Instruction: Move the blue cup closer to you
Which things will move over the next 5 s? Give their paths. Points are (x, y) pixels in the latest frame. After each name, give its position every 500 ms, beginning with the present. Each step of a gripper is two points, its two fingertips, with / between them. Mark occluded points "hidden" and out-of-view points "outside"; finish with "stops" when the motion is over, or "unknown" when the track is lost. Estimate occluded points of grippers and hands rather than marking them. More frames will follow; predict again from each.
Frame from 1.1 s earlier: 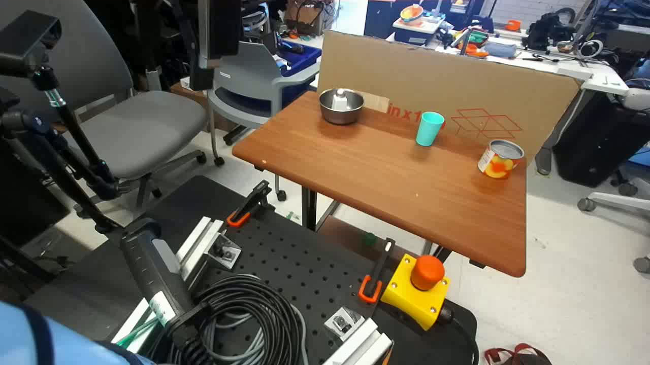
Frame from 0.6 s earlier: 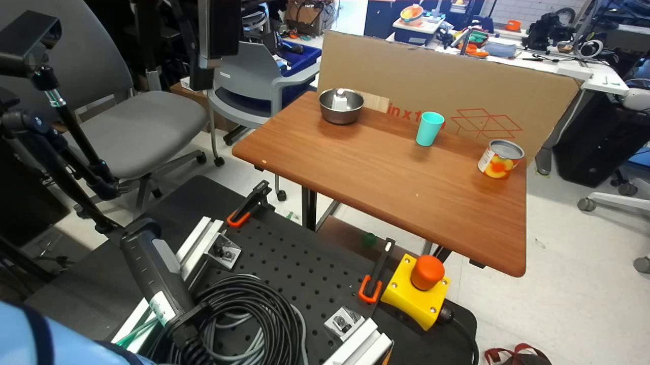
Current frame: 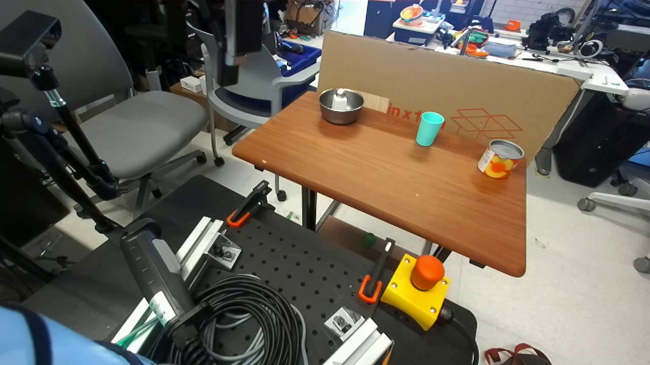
teal plastic cup: (430, 129) (430, 129) (430, 129) (430, 129) (430, 129) (430, 129) (430, 129) (430, 129) (429, 132) (426, 142) (410, 163)
gripper: (227, 83)/(181, 45) (331, 64)/(296, 34) (394, 72)/(362, 51) (432, 83)/(399, 68) (434, 97)/(402, 84) (437, 112)/(405, 101) (434, 124)/(402, 114) (423, 129)/(407, 123) (427, 129)/(426, 128) (418, 140)/(417, 139) (405, 157)/(404, 156)

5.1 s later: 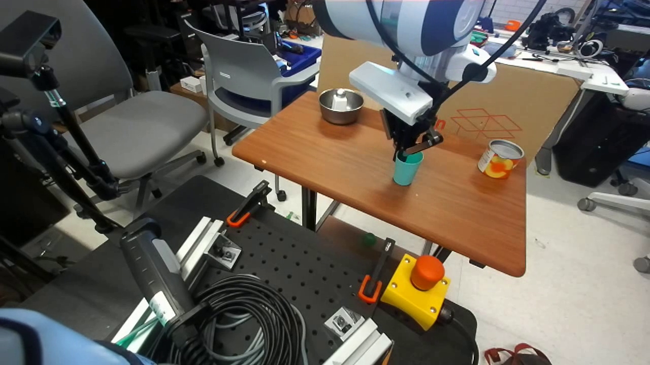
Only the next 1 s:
teal plastic cup: (406, 168) (392, 181) (391, 185)
gripper: (398, 162)/(397, 161) (385, 176)/(381, 171) (391, 185)/(371, 164)

